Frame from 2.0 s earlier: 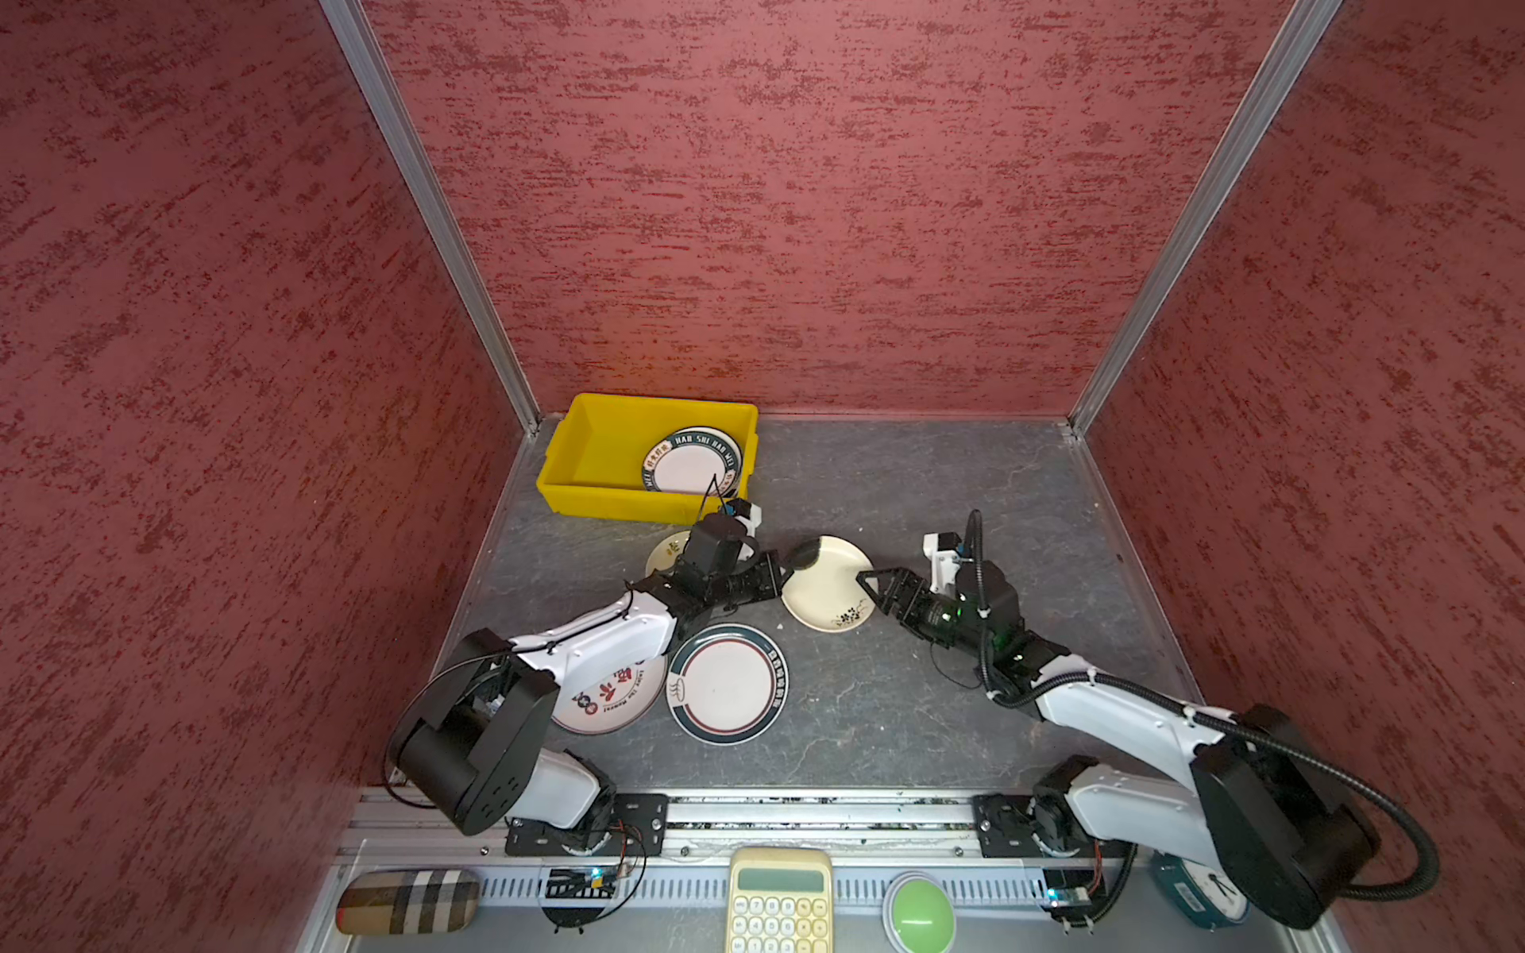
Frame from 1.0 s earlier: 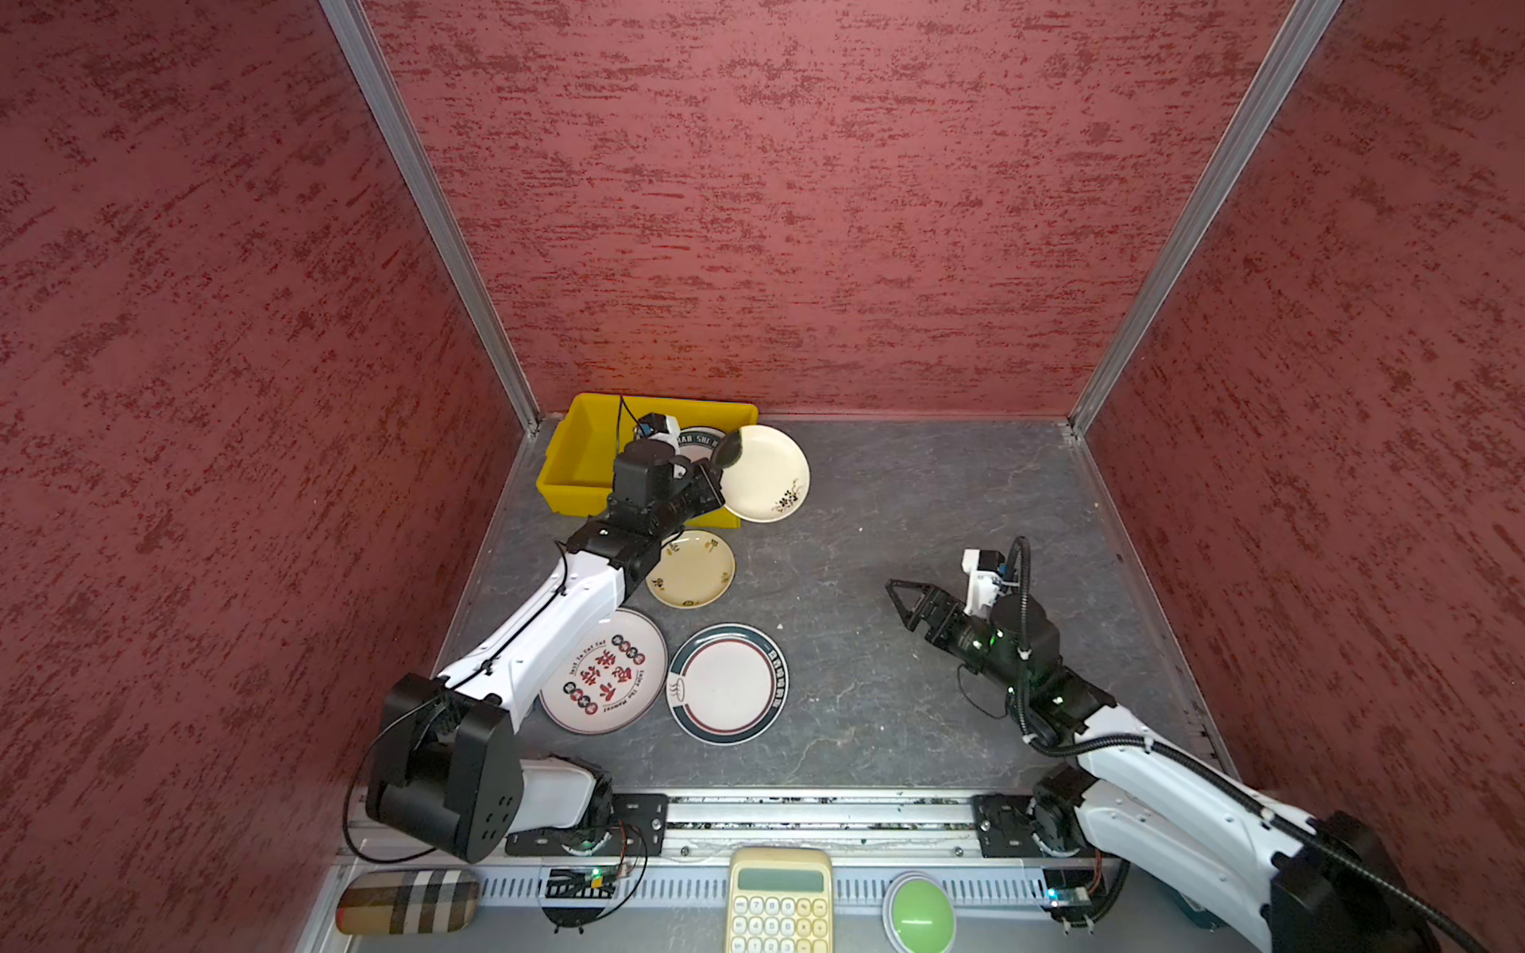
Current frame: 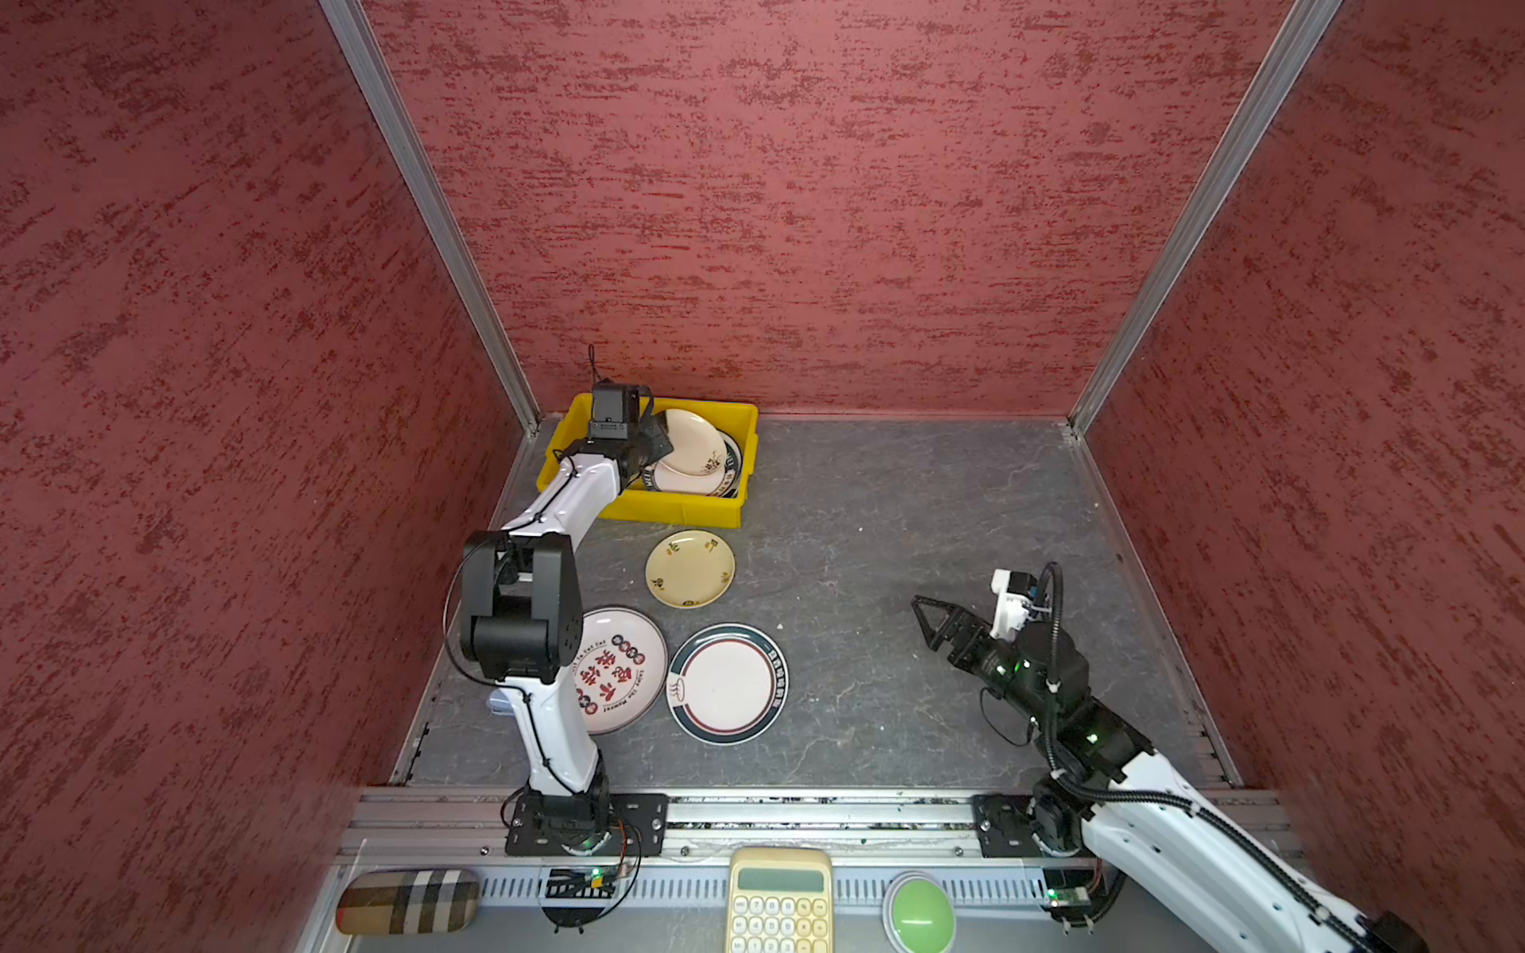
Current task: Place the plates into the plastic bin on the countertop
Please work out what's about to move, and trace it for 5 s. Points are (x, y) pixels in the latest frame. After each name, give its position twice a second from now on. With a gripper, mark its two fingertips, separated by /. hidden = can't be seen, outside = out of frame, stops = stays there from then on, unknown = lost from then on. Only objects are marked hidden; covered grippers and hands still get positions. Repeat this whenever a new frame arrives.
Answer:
robot's left gripper: (651, 441)/(653, 440) (658, 459)/(680, 447) (660, 462)/(705, 440) (656, 459)/(703, 436) (648, 485)/(698, 463) (643, 531)/(694, 510) (631, 562)/(683, 541) (628, 592)/(678, 568) stops
robot's right gripper: (915, 601)/(947, 617) (915, 605)/(947, 621) (916, 605)/(947, 621) (914, 604)/(945, 620) (887, 600)/(920, 620) (840, 612)/(874, 627) (800, 635)/(835, 643) (778, 660)/(808, 662) (769, 663)/(790, 664) (772, 660)/(783, 661) (787, 647)/(791, 647)

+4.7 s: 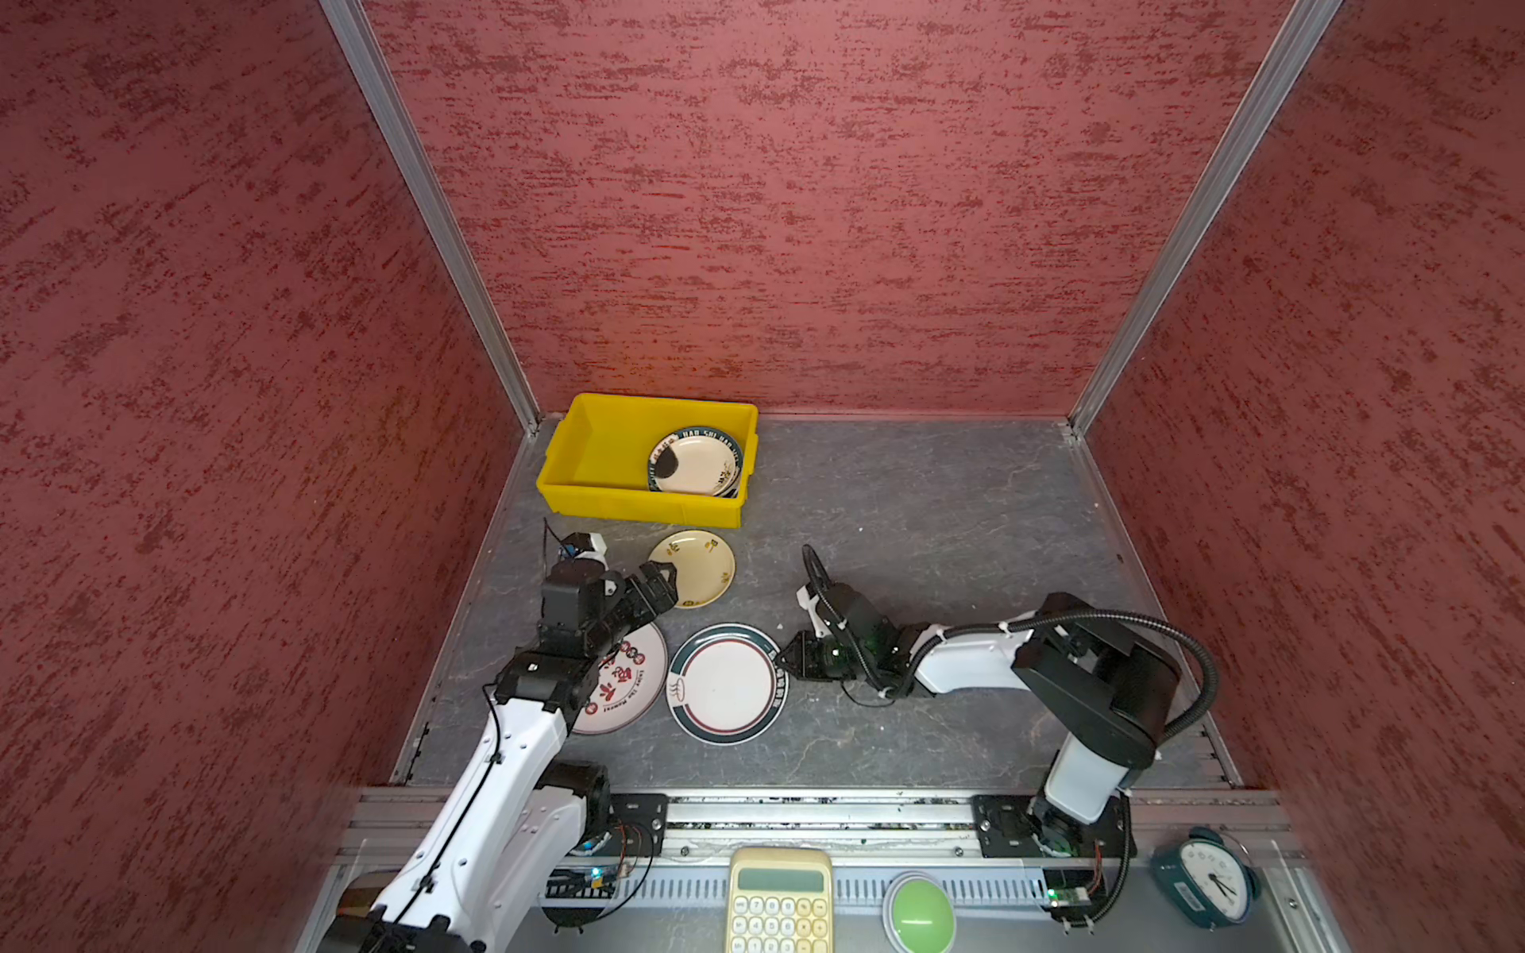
white plate with dark green rim: (727, 684) (745, 664) (784, 617) (817, 577) (815, 579) (805, 574) (801, 572) (791, 572) (796, 558) (727, 508) (681, 469)
robot's left gripper: (626, 596)/(673, 569) (632, 592)/(677, 567) (647, 591)/(690, 565) (697, 584)/(741, 565) (734, 573)/(776, 556) (756, 565)/(774, 556) (759, 553)/(761, 552) (751, 554)/(753, 553) (754, 539)/(755, 538) (671, 485)/(673, 483) (635, 465)/(637, 464)
robot's right gripper: (777, 658)/(784, 658) (796, 638)/(798, 638) (837, 597)/(838, 598) (874, 566)/(875, 566) (871, 571)/(872, 572) (859, 564)/(859, 564) (847, 557)/(866, 569) (857, 548)/(887, 568) (872, 554)/(905, 574) (881, 568)/(914, 587) (888, 578)/(921, 597)

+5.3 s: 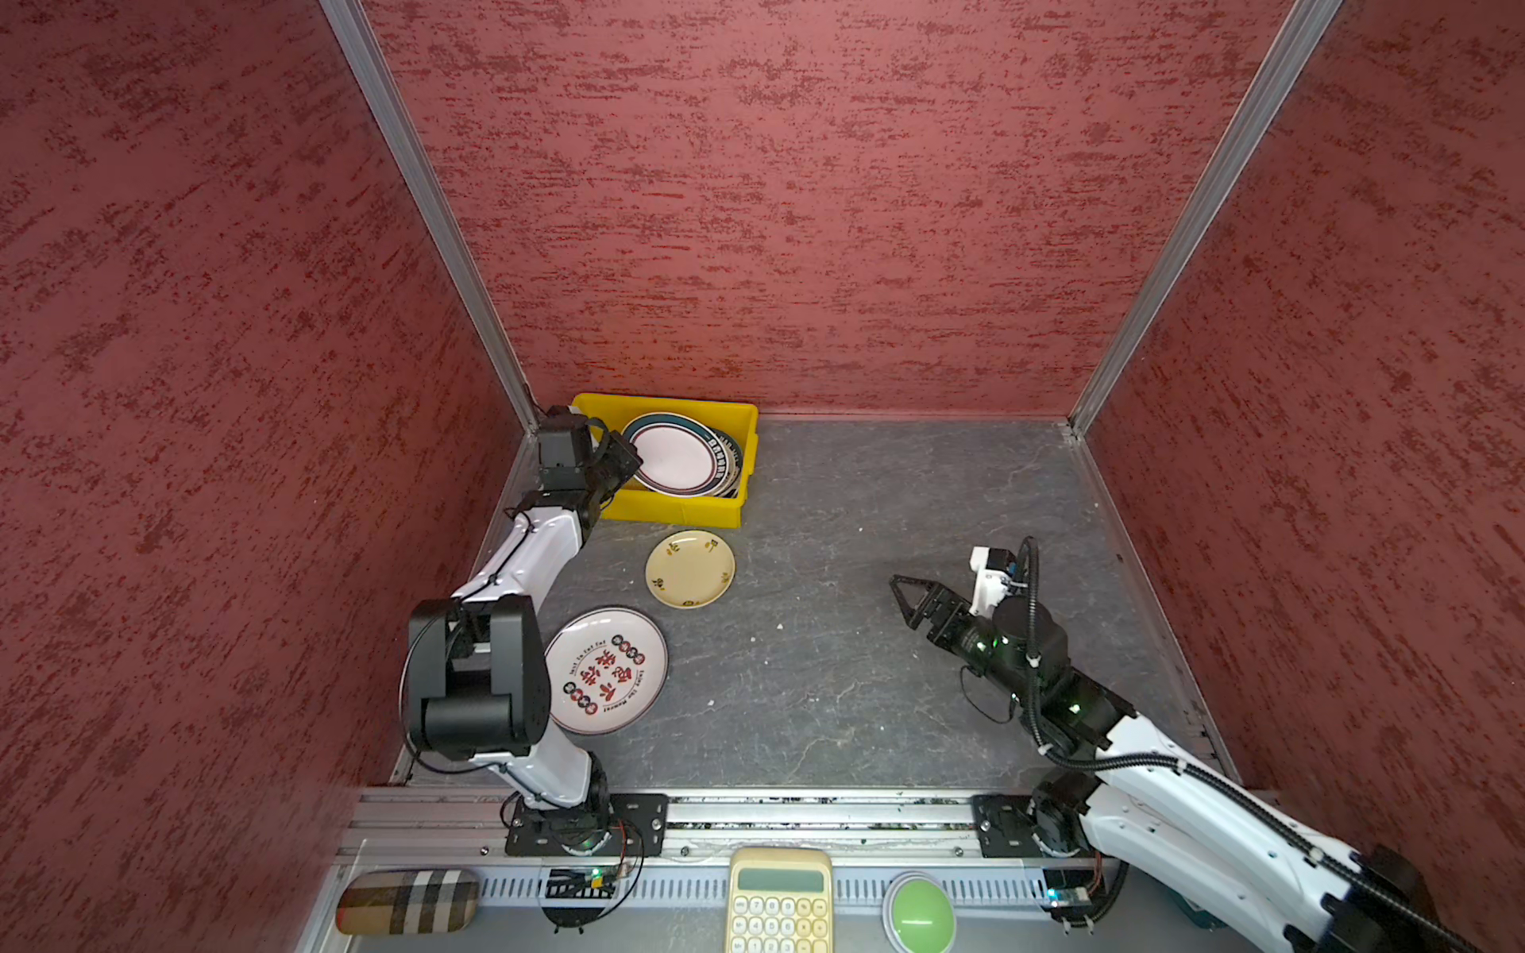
robot's left gripper: (631, 449)/(632, 447) (639, 444)/(641, 443) (654, 437)/(655, 436) (644, 443)/(681, 416) (654, 443)/(694, 417) (651, 436)/(693, 412) (648, 433)/(693, 410) (633, 453)/(684, 430) (615, 539)/(668, 515) (616, 574)/(656, 541) (628, 576)/(653, 549)
robot's right gripper: (894, 579)/(925, 598) (897, 582)/(928, 601) (897, 583)/(928, 602) (906, 581)/(935, 600) (910, 584)/(941, 605) (904, 593)/(937, 615) (898, 592)/(932, 614) (879, 584)/(915, 602) (840, 582)/(875, 599) (842, 581)/(875, 597) (857, 583)/(889, 599)

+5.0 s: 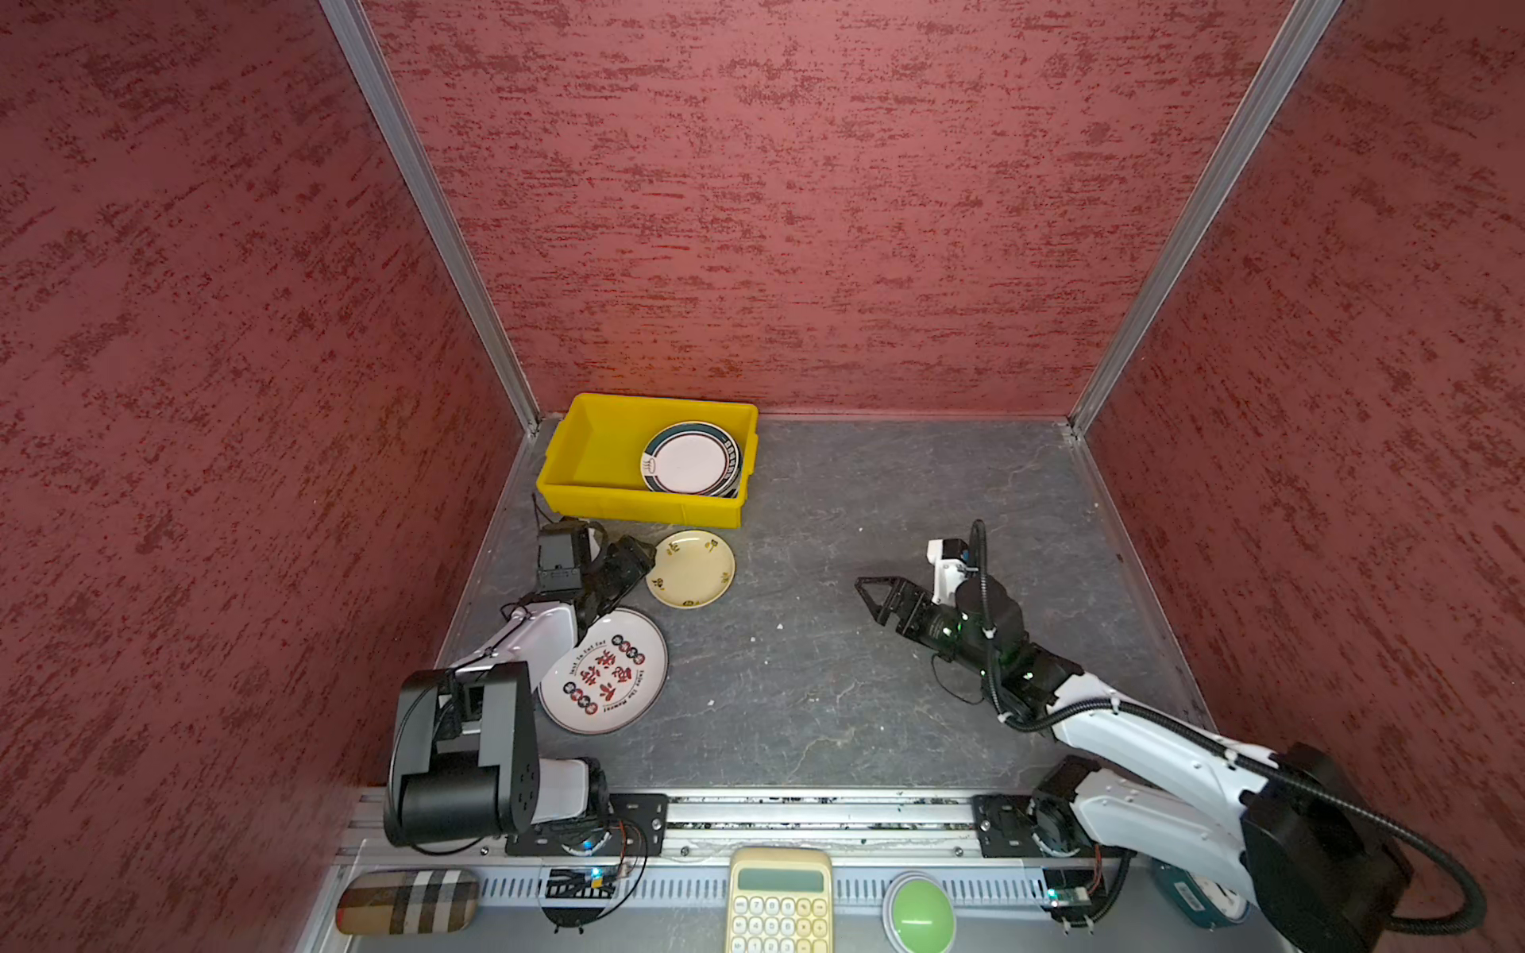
small tan plate: (691, 569) (691, 569) (696, 567) (705, 561) (714, 556) (742, 552) (773, 546) (768, 495) (739, 446) (712, 424) (704, 436)
robot's left gripper: (629, 576)/(654, 549) (643, 580)/(663, 555) (655, 572)/(672, 552) (664, 568)/(673, 556) (676, 568)/(676, 567) (694, 566)/(695, 565) (730, 545)/(731, 544) (732, 497)/(734, 496) (687, 448)/(689, 447) (672, 433)/(672, 432) (666, 439)/(666, 438)
robot's right gripper: (858, 582)/(890, 598) (874, 584)/(905, 601) (879, 586)/(911, 604) (890, 589)/(922, 608) (895, 592)/(927, 612) (896, 592)/(926, 613) (895, 594)/(928, 612) (901, 595)/(932, 611) (906, 603)/(937, 620) (914, 600)/(940, 613) (923, 605)/(945, 615)

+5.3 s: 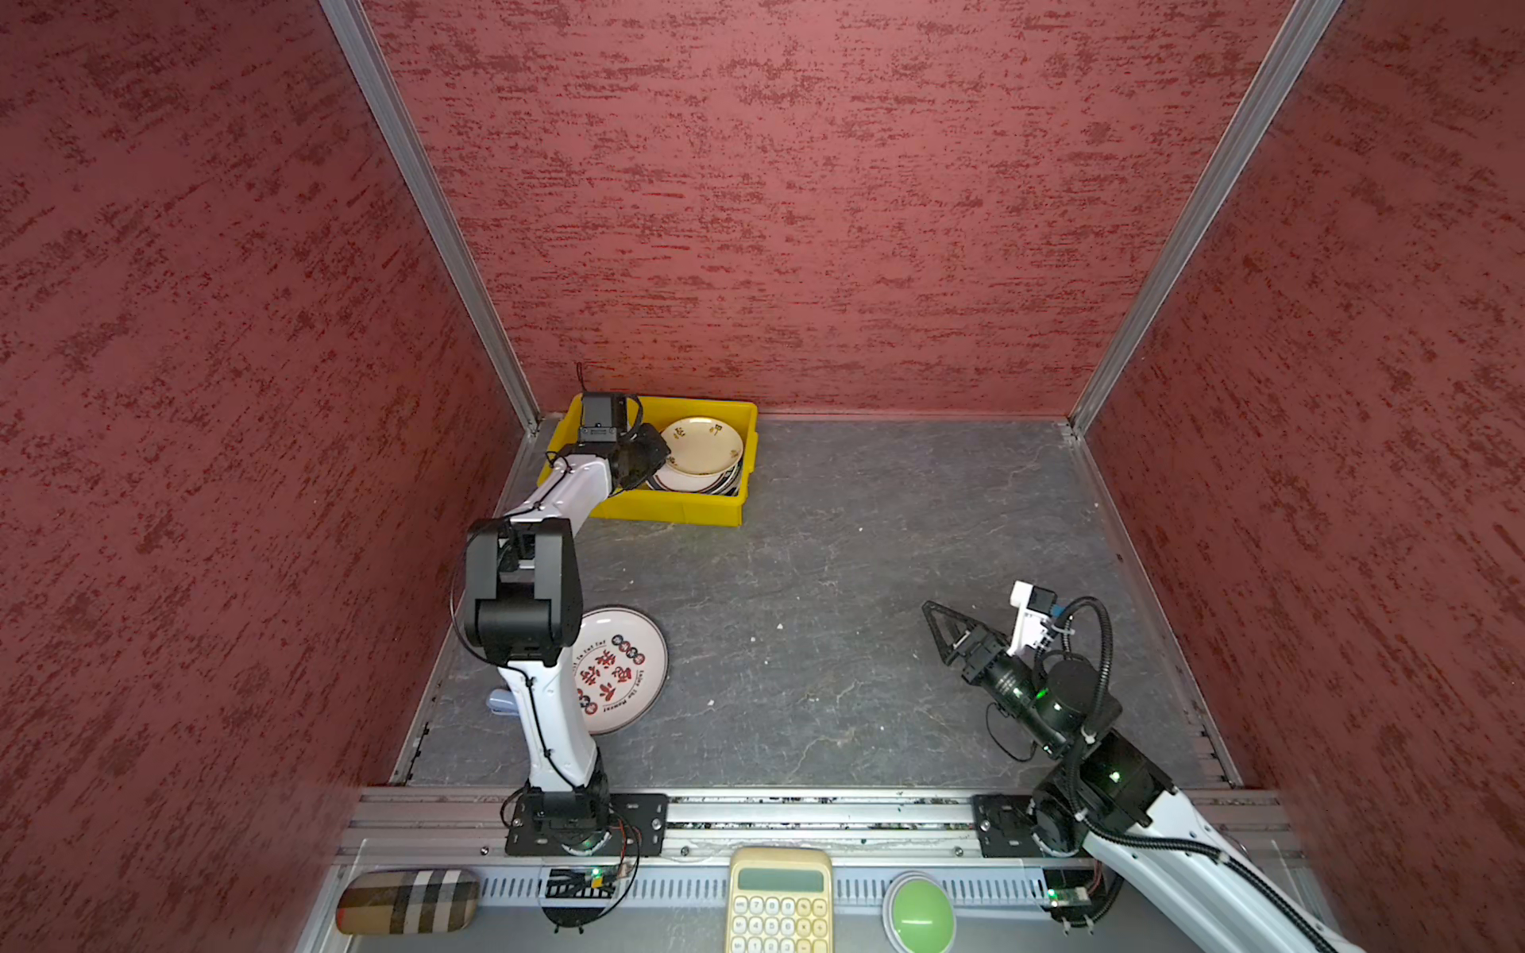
white plate with red characters: (603, 669) (603, 669) (603, 669) (603, 669) (603, 669) (626, 656) (671, 628) (703, 605) (703, 607) (711, 602) (721, 604)
robot's left gripper: (662, 453)/(663, 452) (646, 470)/(683, 439) (625, 476)/(671, 446) (595, 602)/(646, 570) (619, 660)/(664, 629) (663, 641)/(705, 616) (740, 606)/(778, 588) (721, 607)/(762, 588) (637, 669)/(669, 634) (663, 636)/(673, 623) (677, 623)/(678, 622)
robot's right gripper: (925, 607)/(947, 617) (924, 609)/(947, 620) (922, 610)/(948, 622) (909, 616)/(942, 629) (889, 614)/(925, 627) stops

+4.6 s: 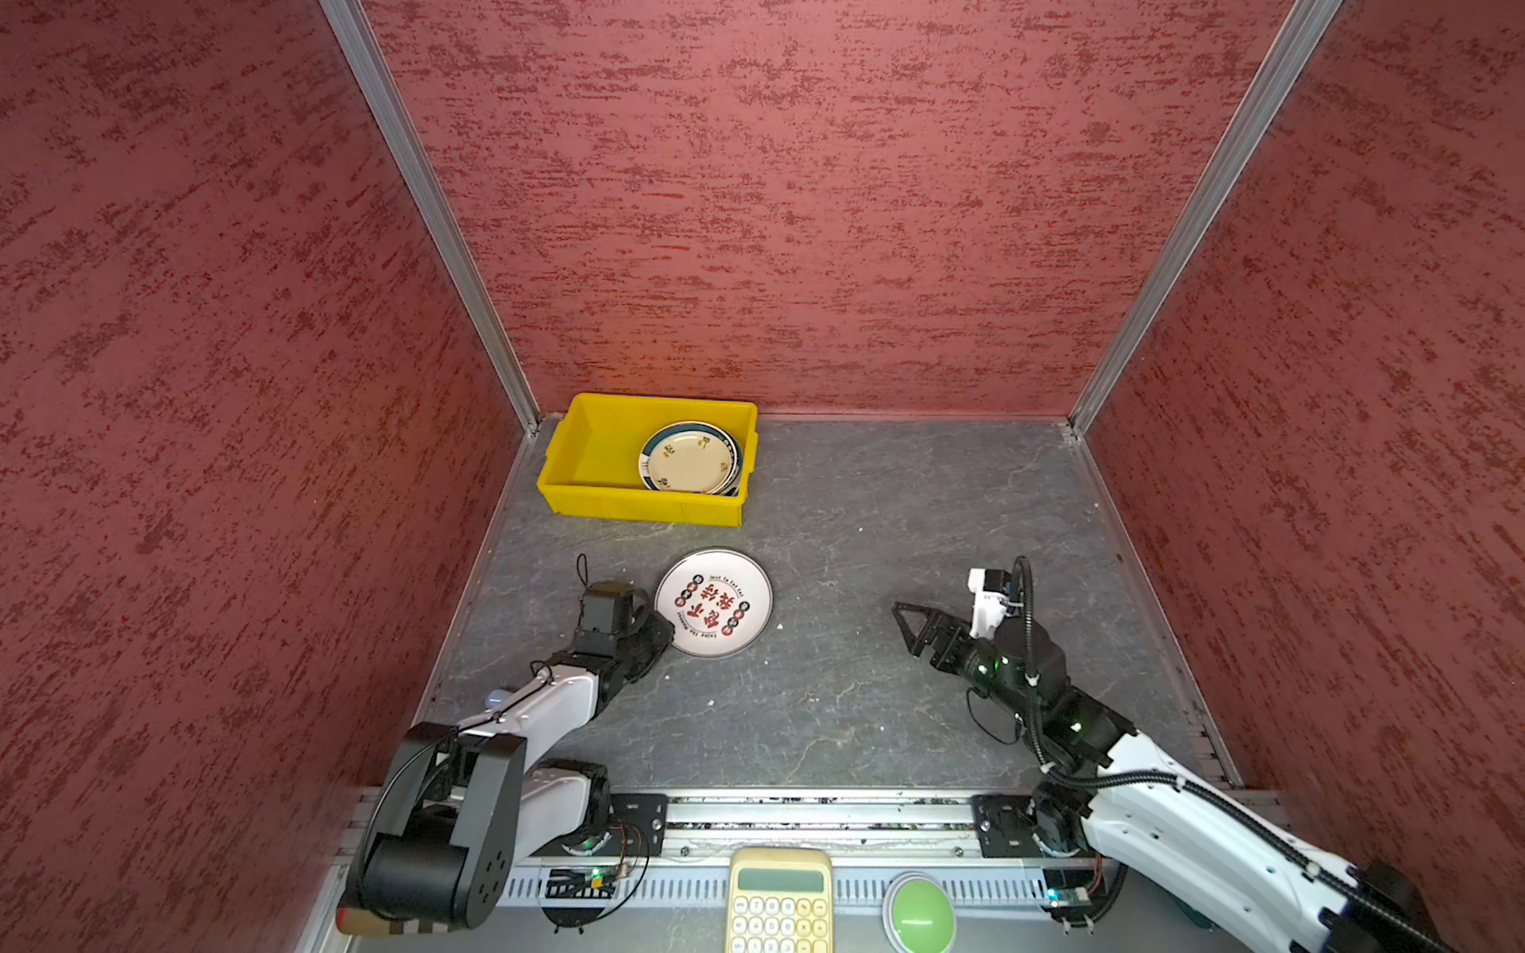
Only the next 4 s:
white plate with red characters: (712, 600) (722, 600) (711, 518) (675, 436) (692, 440) stops
robot's left gripper: (668, 633)/(673, 628) (676, 626)/(677, 625) (672, 542)/(674, 541) (632, 447)/(634, 446) (657, 452)/(659, 450) (644, 473)/(681, 446) (610, 494)/(658, 469) (569, 559)/(626, 543) (587, 539)/(643, 531)
robot's right gripper: (895, 608)/(931, 619) (897, 606)/(933, 618) (902, 585)/(937, 597) (909, 582)/(950, 595) (940, 567)/(989, 582) (970, 544)/(1025, 563) (1007, 527)/(1068, 550) (1020, 539)/(1080, 560) (1005, 527)/(1062, 541)

